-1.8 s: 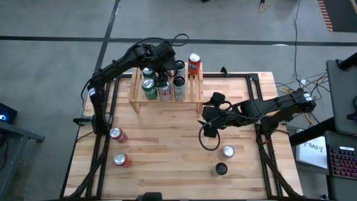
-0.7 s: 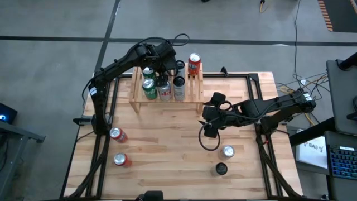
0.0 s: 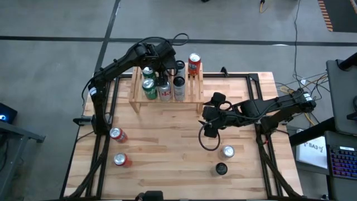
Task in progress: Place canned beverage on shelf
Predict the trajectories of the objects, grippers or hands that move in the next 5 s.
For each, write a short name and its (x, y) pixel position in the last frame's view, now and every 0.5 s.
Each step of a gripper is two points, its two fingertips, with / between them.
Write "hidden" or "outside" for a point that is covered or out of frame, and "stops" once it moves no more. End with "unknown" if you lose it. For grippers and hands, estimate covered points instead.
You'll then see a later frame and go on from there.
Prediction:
robot's left gripper: (165, 64)/(166, 77) (165, 63)/(166, 76) (164, 60)/(165, 73) (164, 60)/(165, 71) (163, 71)/(163, 72) (157, 69)/(157, 69) (162, 67)/(162, 67) (163, 66)/(163, 66) (162, 66)/(162, 66) (159, 79)/(159, 79) (153, 94)/(153, 94)
robot's right gripper: (199, 120)/(203, 105) (199, 120)/(203, 105) (199, 120)/(203, 105) (198, 120)/(202, 105) (190, 119)/(194, 104) (187, 100)/(190, 91) (190, 92)/(190, 92) (192, 92)/(192, 92) (192, 92)/(192, 92) (178, 101)/(178, 101) (171, 105)/(171, 105)

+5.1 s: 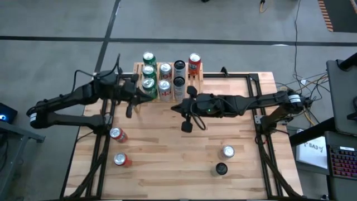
robot's left gripper: (153, 98)/(153, 98) (155, 118)/(155, 118) (154, 122)/(154, 122) stops
robot's right gripper: (171, 108)/(171, 108) (179, 130)/(179, 130) (203, 143)/(203, 143) (225, 157)/(225, 157) (224, 161)/(225, 161) (219, 170)/(227, 165) (216, 174)/(226, 168) (220, 170)/(230, 165) (222, 167)/(232, 162) (221, 168)/(231, 163) (219, 171)/(230, 165)

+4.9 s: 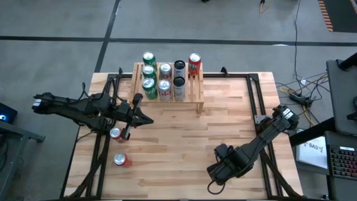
slim silver can with black lid: hidden hidden hidden (194, 155) (182, 142) (176, 137) (175, 137) (171, 143) (166, 150) (159, 148) (152, 147)
robot's left gripper: (153, 122)/(153, 122) (155, 122)/(155, 122) (159, 124)/(159, 124) (164, 129)/(162, 135) (172, 132)/(170, 147) (175, 131)/(175, 145) (177, 132)/(177, 145) (176, 133)/(176, 143) (171, 152)/(166, 163) (156, 152)/(149, 163) (160, 143)/(156, 155)
robot's right gripper: (219, 171)/(230, 165) (219, 172)/(229, 166) (218, 172)/(225, 167) (198, 158)/(204, 150) (185, 144)/(190, 135) (180, 140)/(184, 131) (175, 139)/(179, 131) (173, 142)/(178, 128) (179, 148)/(180, 130) (172, 162)/(172, 145) (162, 158)/(163, 141)

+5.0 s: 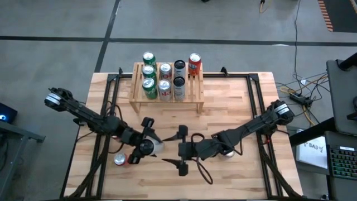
slim silver can with black lid: (152, 147) (155, 147) (157, 148) (160, 143) (164, 133) (164, 129) (164, 129) (157, 124) (144, 111) (136, 95) (129, 79)
robot's left gripper: (160, 143)/(156, 155) (165, 144)/(161, 156) (166, 143)/(162, 156) (167, 134)/(162, 153) (164, 125)/(162, 142) (167, 124)/(166, 141) (169, 125)/(169, 137) (164, 119)/(165, 131) (143, 104)/(143, 116) (131, 87)/(134, 97) (129, 71)/(135, 81)
robot's right gripper: (162, 158)/(163, 141) (159, 156)/(159, 140) (158, 153)/(159, 141) (162, 147)/(164, 136) (166, 134)/(170, 125) (166, 134)/(170, 124) (166, 134)/(170, 124) (167, 136)/(174, 121) (173, 133)/(179, 119) stops

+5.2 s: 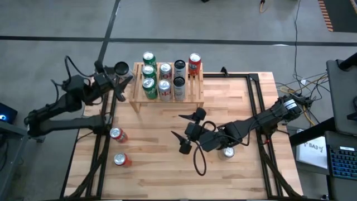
slim silver can with black lid: (126, 73) (129, 63) (130, 64) (131, 70) (132, 73) (133, 76) stops
robot's left gripper: (126, 66)/(132, 75) (129, 52)/(135, 61) (132, 58)/(136, 66) (131, 64)/(136, 72) (133, 70)/(137, 76) (134, 71)/(138, 78) (135, 72)/(139, 79) (136, 72)/(140, 80) (136, 72)/(140, 80) (133, 70)/(138, 80) (130, 68)/(135, 79)
robot's right gripper: (172, 130)/(179, 115) (172, 121)/(179, 107) stops

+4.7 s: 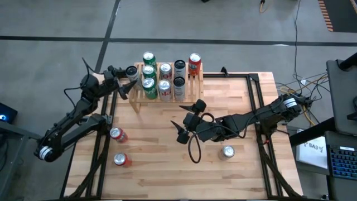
robot's left gripper: (132, 70)/(137, 80) (129, 66)/(134, 77) (125, 65)/(129, 76) (128, 81)/(128, 84) (131, 80)/(131, 80) (130, 77)/(130, 77) (129, 80)/(129, 80) (134, 78)/(134, 78) (133, 76)/(133, 76) (129, 78)/(129, 78) (132, 76)/(132, 76)

